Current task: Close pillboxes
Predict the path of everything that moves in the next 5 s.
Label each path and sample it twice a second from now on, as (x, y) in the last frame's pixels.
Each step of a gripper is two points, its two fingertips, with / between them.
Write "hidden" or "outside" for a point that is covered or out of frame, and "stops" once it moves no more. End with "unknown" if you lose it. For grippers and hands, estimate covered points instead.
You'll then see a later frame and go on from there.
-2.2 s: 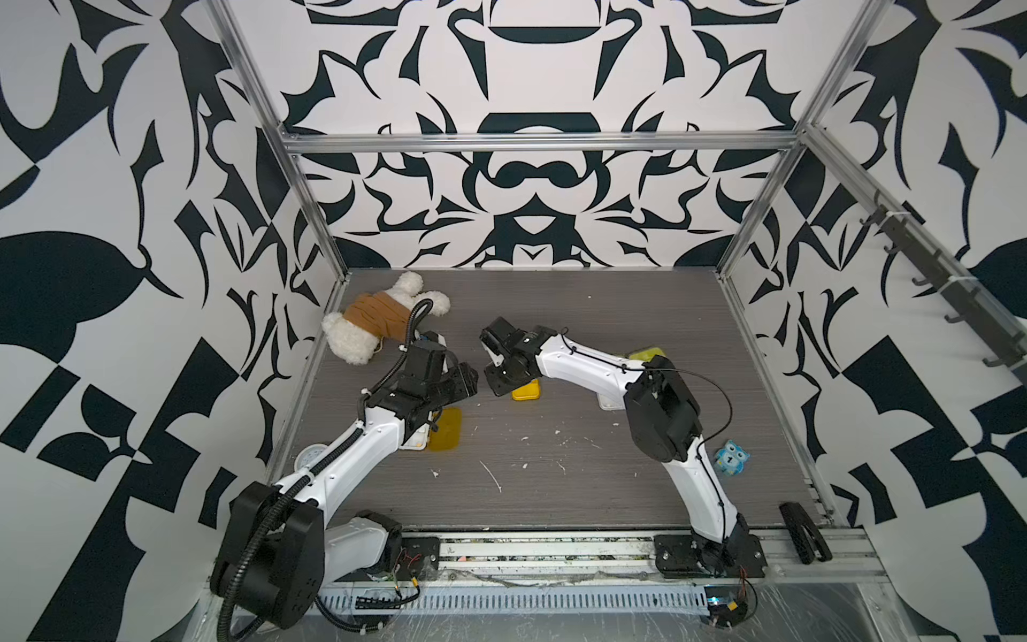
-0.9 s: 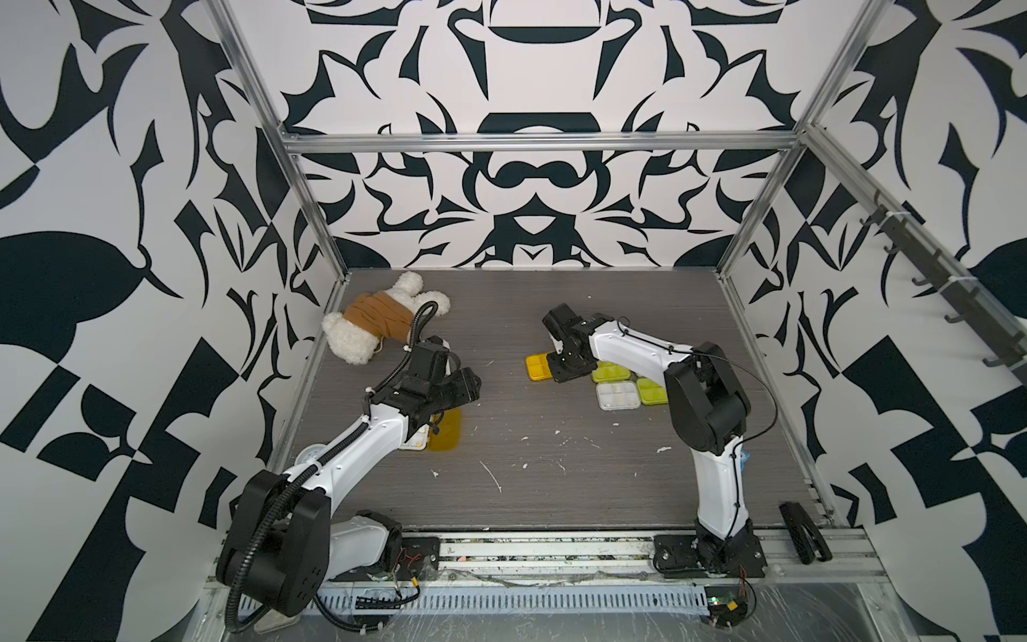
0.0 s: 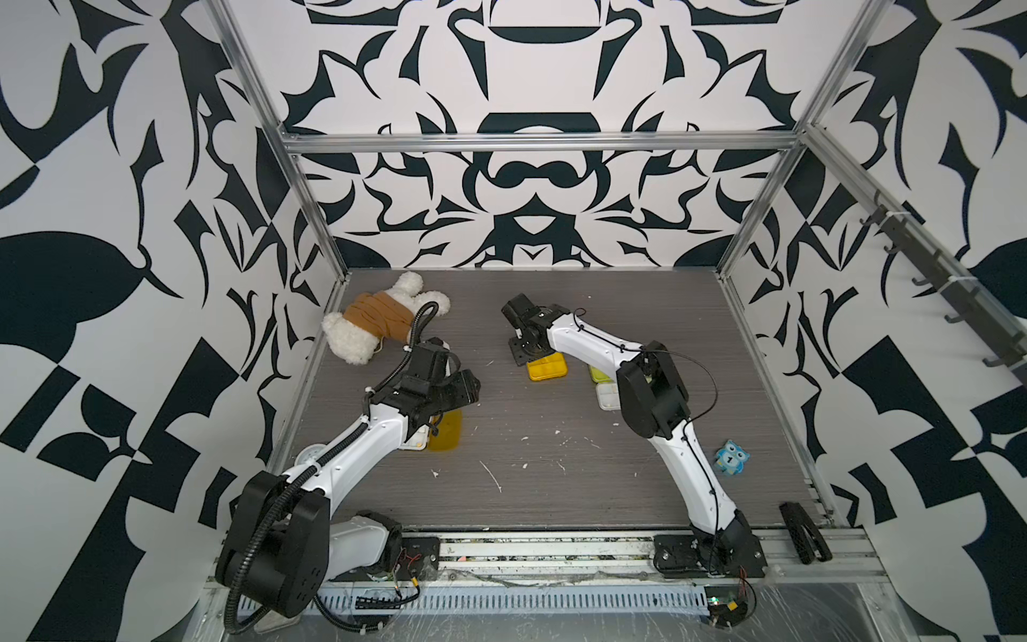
white pillbox with yellow lid: (428, 429) (428, 429) (428, 429) (428, 429) (431, 429) (451, 431) (466, 434) (482, 437) (490, 441) stops
robot's left gripper: (456, 392)/(479, 384) (456, 392)/(479, 384) (420, 387)/(445, 373) (390, 419)/(407, 396) (398, 424)/(413, 400) (424, 425)/(439, 403) (446, 428)/(464, 409) (457, 419)/(476, 402) (467, 418)/(487, 403) (462, 432)/(483, 417) (464, 437)/(485, 423)
robot's right gripper: (519, 357)/(537, 350) (532, 370)/(549, 363) (525, 372)/(542, 363) (509, 379)/(525, 370) (512, 376)/(529, 367) (525, 371)/(542, 363) (546, 369)/(564, 362) (550, 368)/(568, 361) (553, 382)/(570, 376) (570, 420)/(586, 415) (552, 448)/(567, 443)

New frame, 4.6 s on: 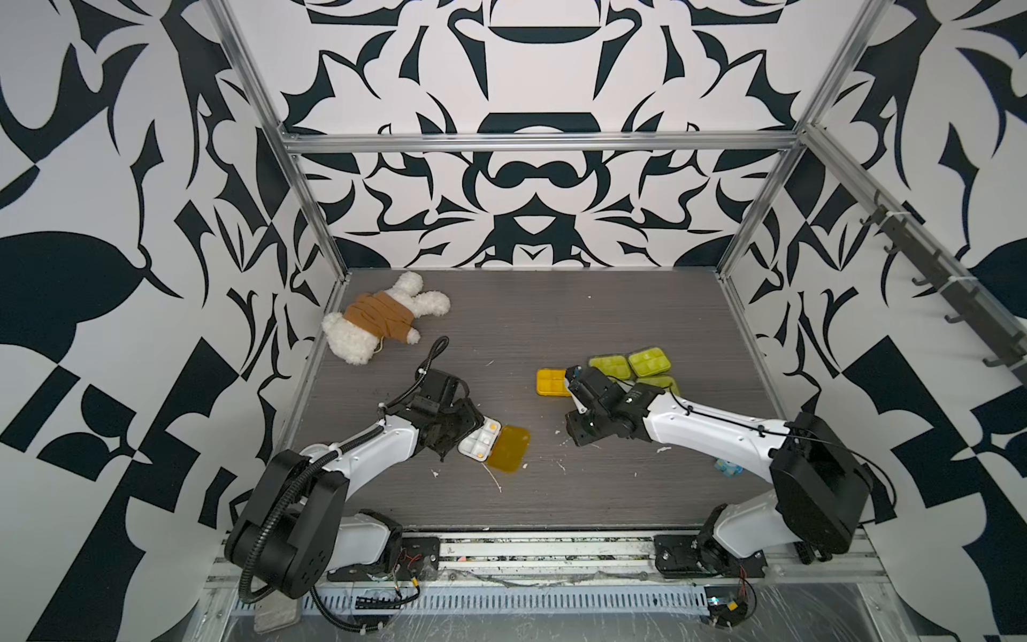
robot's left gripper: (463, 433)/(483, 418) (464, 440)/(485, 425) (464, 437)/(485, 422) (467, 435)/(487, 420) (469, 436)/(489, 421) (470, 435)/(491, 420) (470, 434)/(490, 419) (462, 433)/(484, 418) (446, 420)/(469, 406) (443, 423)/(467, 408) (414, 417)/(435, 396)
robot's right gripper: (568, 431)/(584, 425) (547, 450)/(561, 445) (532, 455)/(546, 450) (529, 452)/(543, 448) (525, 448)/(539, 443) (522, 445)/(535, 441) (513, 441)/(527, 436) (507, 435)/(520, 430) (499, 431)/(513, 426) (492, 431)/(506, 425) (471, 433)/(485, 423)

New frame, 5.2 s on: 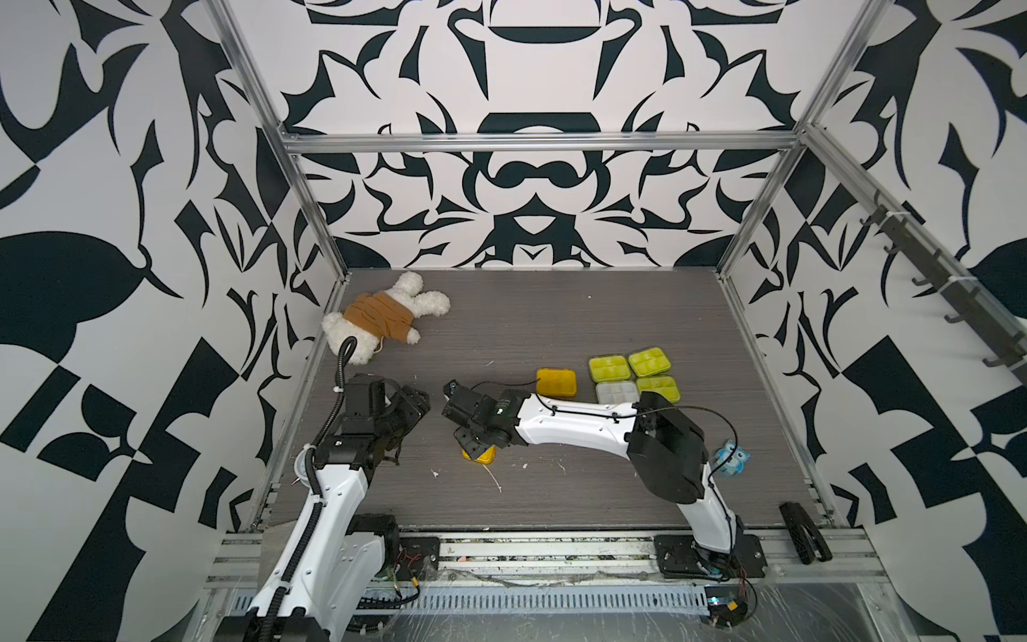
white pillbox with yellow lid: (480, 445) (481, 445) (481, 445) (484, 443) (485, 441) (488, 443) hidden (501, 422) (505, 421) (523, 418) (541, 416)
robot's left gripper: (408, 418)/(427, 396) (412, 424)/(432, 402) (414, 425)/(434, 403) (416, 431)/(435, 409) (404, 423)/(421, 400) (404, 423)/(421, 399) (410, 419)/(426, 395) (460, 425)/(475, 414) (481, 429)/(496, 419) (505, 419)/(519, 413) (547, 409)/(561, 405)
robot's right gripper: (468, 438)/(481, 427) (469, 437)/(482, 426) (467, 437)/(480, 427) (468, 441)/(481, 430) (462, 434)/(478, 420) (472, 441)/(488, 425) (506, 447)/(521, 430) (529, 431)/(544, 417) (537, 422)/(555, 413) (559, 404)/(577, 398) (576, 402)/(595, 398)

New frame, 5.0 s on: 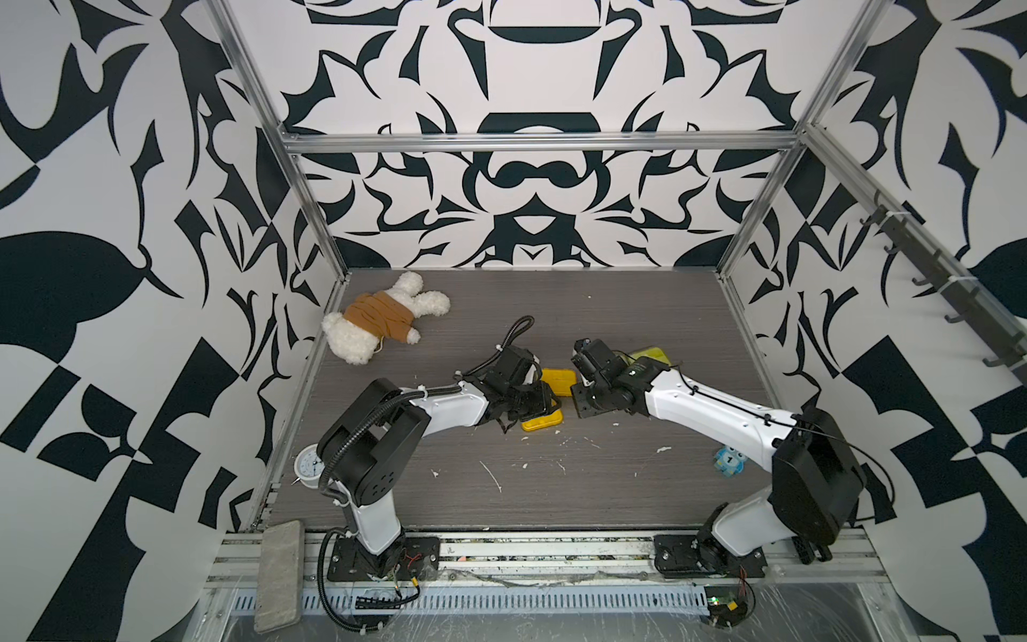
white pillbox with yellow lid: (541, 416) (542, 414) (542, 413) (556, 412) (573, 412) (577, 409) stops
robot's left gripper: (547, 409)/(561, 405) (527, 401)/(544, 397) (516, 427)/(535, 423) (539, 411)/(556, 409) (560, 419)/(577, 417) (528, 387)/(545, 383) (523, 376)/(540, 372) (529, 380)/(546, 376) (542, 377)/(558, 373) (557, 375)/(573, 371) (554, 368)/(570, 365)
robot's right gripper: (576, 402)/(595, 398) (578, 403)/(597, 399) (578, 404)/(598, 399) (580, 403)/(600, 398) (589, 425)/(605, 421) (580, 442)/(592, 438) (571, 426)/(583, 423) (581, 402)/(595, 399) (608, 387)/(623, 386) (621, 384)/(636, 383) (627, 381)/(642, 381)

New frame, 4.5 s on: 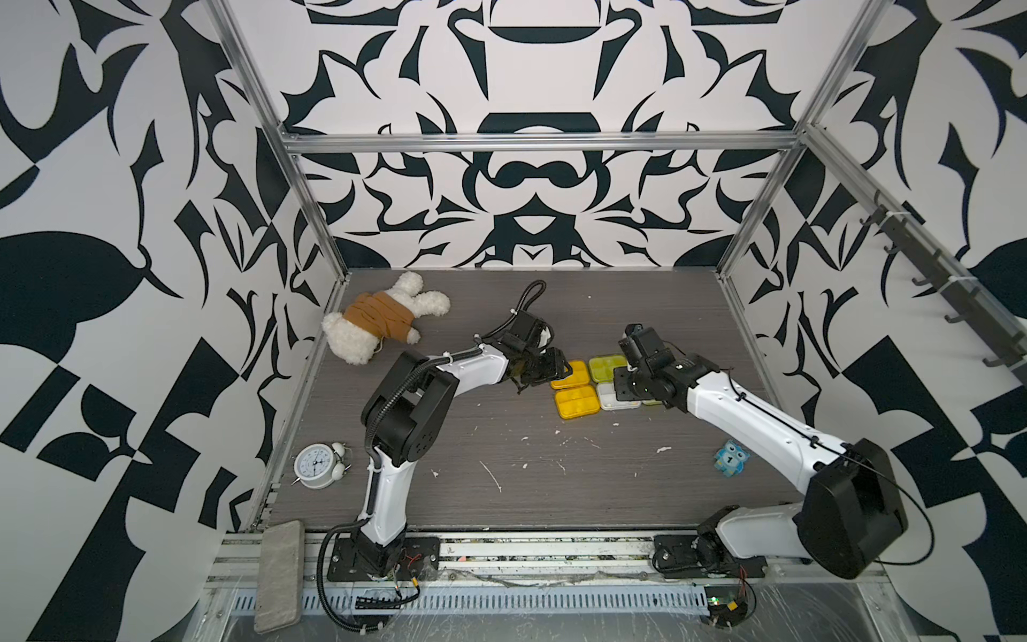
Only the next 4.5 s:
robot's left gripper: (557, 375)/(573, 371) (554, 368)/(570, 365) (482, 330)/(524, 338) (423, 376)/(470, 379) (389, 381)/(434, 381) (377, 373)/(419, 372) (382, 369)/(423, 369) (391, 368)/(430, 368) (393, 359)/(431, 359) (393, 359)/(431, 359)
robot's right gripper: (621, 384)/(636, 383) (627, 381)/(642, 381) (621, 335)/(652, 337) (630, 343)/(674, 345) (619, 361)/(660, 355) (634, 367)/(674, 356) (638, 380)/(678, 374) (646, 370)/(686, 369) stops

